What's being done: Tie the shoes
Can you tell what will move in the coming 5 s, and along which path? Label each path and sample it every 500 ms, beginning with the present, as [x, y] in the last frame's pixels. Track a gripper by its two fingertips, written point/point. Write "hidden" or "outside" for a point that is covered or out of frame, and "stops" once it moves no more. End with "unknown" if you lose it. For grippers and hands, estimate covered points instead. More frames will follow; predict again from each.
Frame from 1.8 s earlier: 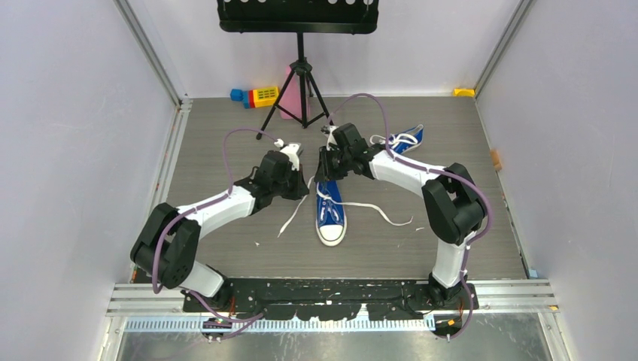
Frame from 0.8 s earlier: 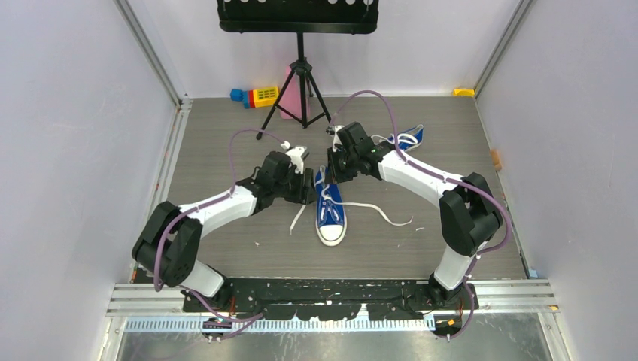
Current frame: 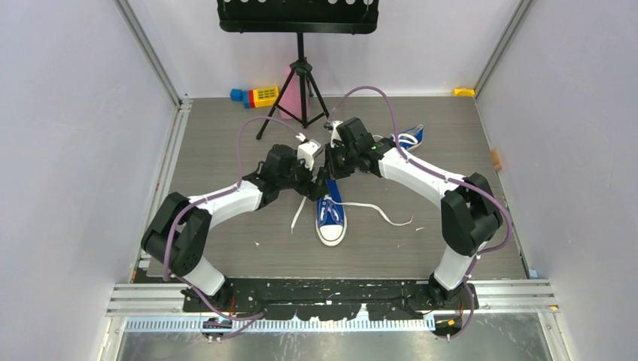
robot's left gripper: [313, 178]/[329, 190] [319, 178]/[332, 188] [322, 181]/[326, 184] [321, 182]/[326, 185] [323, 185]/[323, 185] [320, 190]/[321, 190] [322, 188]/[322, 188] [323, 185]/[324, 186] [319, 193]/[320, 193] [315, 194]/[315, 194] [311, 191]/[312, 192]
robot's right gripper: [323, 178]/[323, 178] [324, 178]/[324, 178] [324, 178]/[324, 178] [324, 177]/[324, 177] [323, 178]/[324, 178] [335, 177]/[351, 179] [349, 191]/[359, 205] [349, 198]/[355, 211] [356, 201]/[356, 201] [360, 193]/[360, 193] [359, 193]/[359, 193]

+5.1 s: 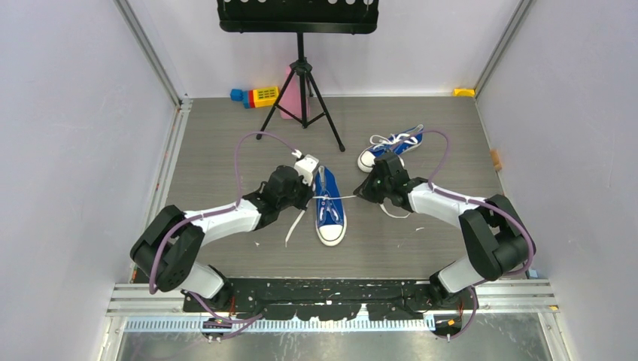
white shoelace: [337, 206] [333, 203] [329, 200] stops
robot's left gripper: [311, 192]/[312, 193] [315, 193]/[315, 194] [320, 192]/[320, 193] [322, 190]/[322, 190] [324, 190]/[324, 190] [322, 191]/[322, 192] [322, 190]/[322, 191] [321, 191]/[322, 191] [323, 190]/[323, 190] [324, 188]/[324, 189] [319, 184]/[323, 191]
robot's right gripper: [356, 192]/[356, 192] [347, 182]/[347, 182] [336, 178]/[336, 178] [327, 176]/[328, 176] [326, 176]/[335, 181] [330, 182]/[334, 185] [328, 180]/[328, 180] [324, 179]/[327, 180] [321, 177]/[326, 181] [324, 181]/[325, 181] [325, 183]/[325, 183]

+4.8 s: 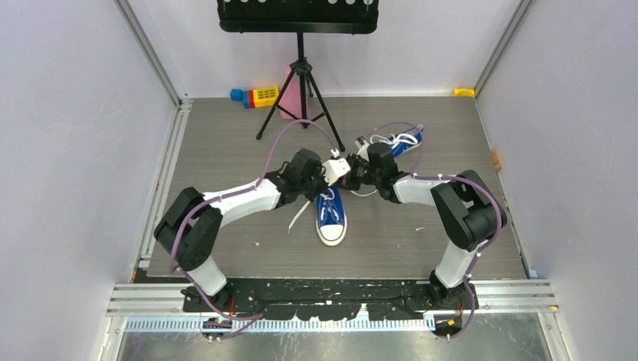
robot's left gripper: [322, 186]/[324, 189] [301, 166]/[322, 183] [312, 163]/[327, 164] [323, 172]/[332, 171] [327, 181]/[333, 181] [322, 182]/[323, 182] [313, 181]/[316, 181] [310, 178]/[320, 176] [320, 174]/[329, 176] [316, 182]/[319, 182] [314, 179]/[316, 179]

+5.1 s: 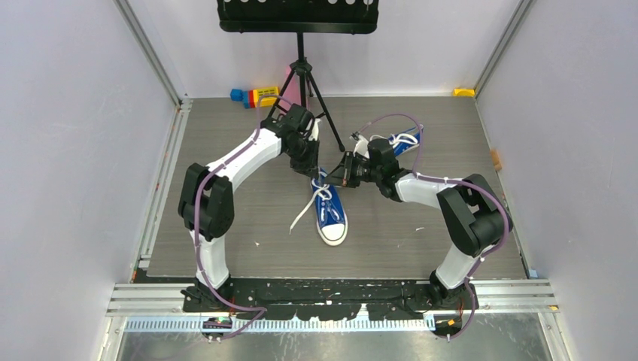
robot's left gripper: [317, 177]/[318, 177] [321, 174]/[322, 174] [321, 172]/[322, 172] [322, 173]/[323, 173] [322, 172]/[323, 172] [308, 184]/[311, 184] [297, 204]/[299, 204] [295, 191]/[306, 194] [307, 182]/[314, 186] [309, 185]/[311, 187] [308, 188]/[309, 188]

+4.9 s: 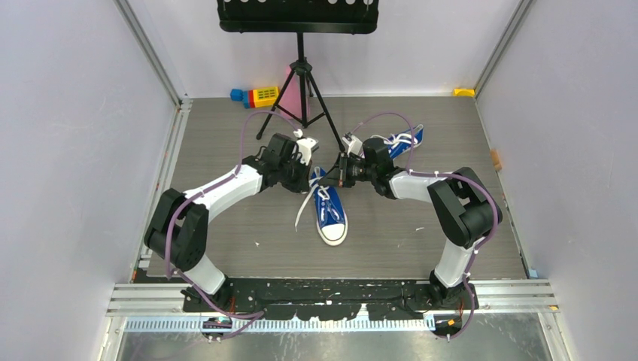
robot's left gripper: [308, 188]/[309, 188] [310, 191]/[311, 191] [320, 212]/[323, 212] [298, 184]/[311, 190] [304, 186]/[311, 189] [304, 193]/[309, 196] [307, 210]/[310, 211] [308, 213]/[309, 213] [309, 202]/[316, 204] [314, 199]/[317, 199] [316, 196]/[317, 196]

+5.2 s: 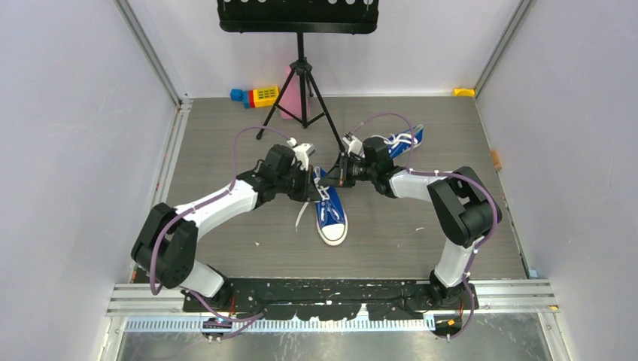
robot's left gripper: [320, 197]/[321, 198] [326, 198]/[327, 198] [323, 192]/[323, 192] [330, 192]/[330, 192] [335, 194]/[335, 194] [338, 197]/[338, 197] [338, 197]/[338, 197] [338, 197]/[339, 197] [343, 196]/[343, 196] stops
robot's right gripper: [319, 183]/[319, 183] [319, 183]/[319, 183] [320, 182]/[320, 182] [324, 179]/[324, 179] [327, 180]/[327, 180] [328, 178]/[335, 181] [335, 187]/[340, 188] [333, 180]/[333, 180] [329, 178]/[329, 178] [326, 178]/[332, 180] [332, 173]/[346, 178]

